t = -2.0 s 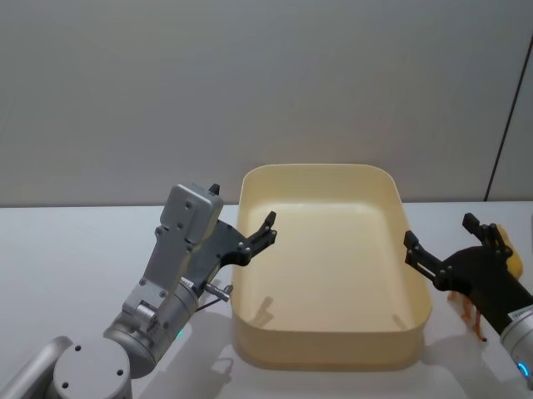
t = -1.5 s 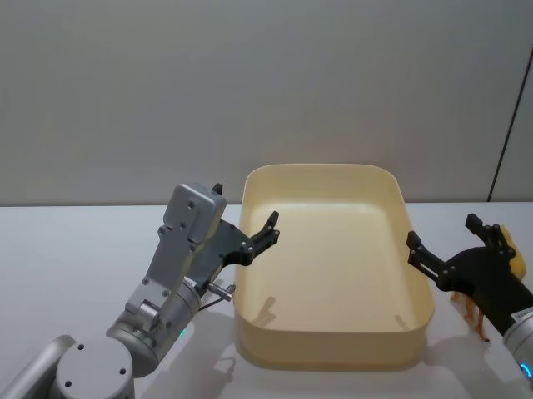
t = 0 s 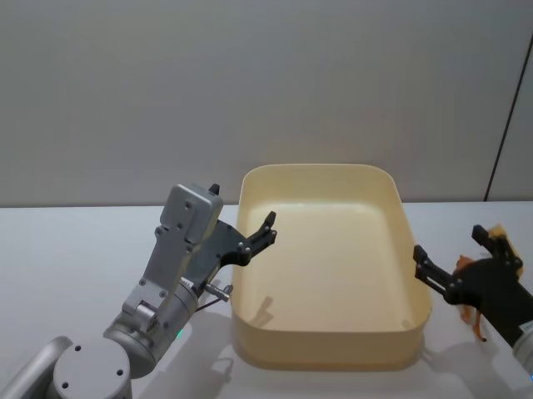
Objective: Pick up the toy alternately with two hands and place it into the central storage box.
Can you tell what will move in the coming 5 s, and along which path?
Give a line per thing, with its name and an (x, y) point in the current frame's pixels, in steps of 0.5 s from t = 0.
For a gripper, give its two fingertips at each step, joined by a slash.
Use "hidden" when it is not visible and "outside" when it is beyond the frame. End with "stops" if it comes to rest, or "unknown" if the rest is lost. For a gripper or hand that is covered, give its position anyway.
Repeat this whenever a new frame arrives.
orange striped toy tiger: (466, 290) (466, 290) (466, 290) (466, 290) (469, 289) (470, 288) (466, 277) (470, 235) (439, 191) (382, 240) (322, 312)
robot's right gripper: (418, 248)/(473, 228) (439, 268)/(497, 249) (474, 284)/outside (466, 294)/(522, 281) (447, 295)/(498, 283) (448, 292)/(477, 285) (455, 284)/(472, 280) (463, 243)/(481, 239) (431, 193)/(448, 188) (374, 192)/(401, 184) (357, 196)/(402, 181)

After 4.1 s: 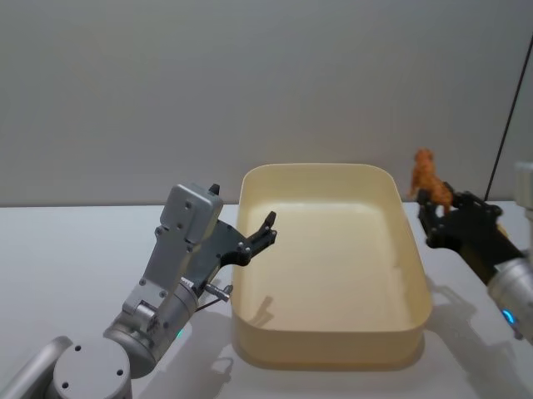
orange striped toy tiger: (431, 182) (370, 254) (322, 312) stops
tan toy lioness: (505, 259) hidden hidden hidden (505, 259) (505, 259) (505, 259) (504, 257) (499, 254) (476, 245) (436, 227)
robot's right gripper: (418, 190)/(435, 184) (365, 194)/(395, 184) (369, 195)/(417, 180) (437, 206)/(492, 194) (477, 243)/outside (496, 260)/outside (487, 267)/outside (471, 264)/(522, 255) (475, 260)/(507, 254) (477, 253)/(494, 249) (455, 217)/(472, 211)

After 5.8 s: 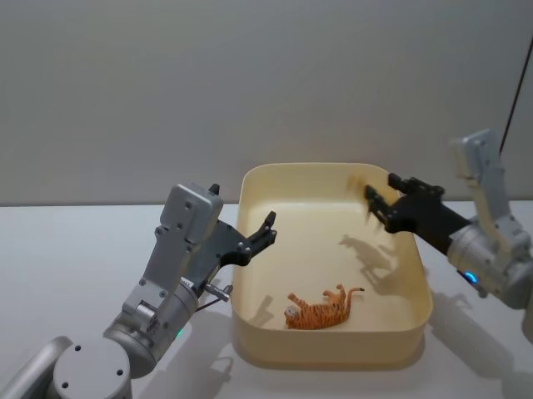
tan toy lioness: (372, 199) (363, 240) (353, 281) stops
robot's left gripper: (214, 189)/(267, 215) (214, 189)/(267, 215) (213, 190)/(266, 216) (172, 214)/(227, 235) (141, 254)/(196, 274) (152, 264)/(201, 288) (148, 266)/(194, 288) (150, 260)/(194, 281) (154, 254)/(196, 274) (161, 253)/(198, 272) (171, 257)/(190, 266)
robot's right gripper: (368, 186)/(387, 176) (337, 190)/(373, 170) (360, 178)/(404, 156) (372, 172)/(418, 151) (376, 171)/(422, 150) stops

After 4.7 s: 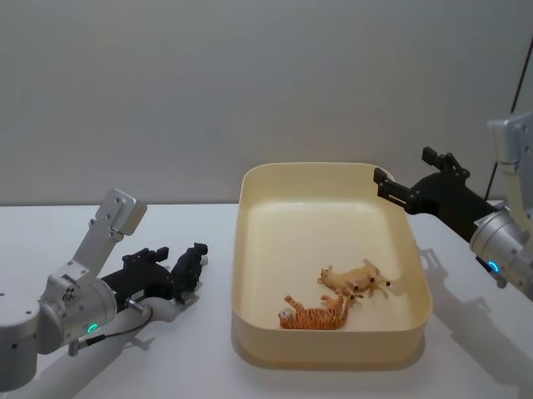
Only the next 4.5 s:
black toy panther: (187, 270) (184, 265) (175, 248) (176, 216) (207, 198) (254, 204) (301, 209) (315, 272) (318, 332) (318, 332)
robot's left gripper: (165, 254)/(195, 269) (173, 258)/(187, 265) (161, 245)/(174, 252) (157, 205)/(172, 214) (188, 181)/(202, 192) (239, 171)/(252, 185) (291, 201)/(301, 217) (316, 219)/(328, 245) (318, 215)/(338, 264) (319, 216)/(340, 267)

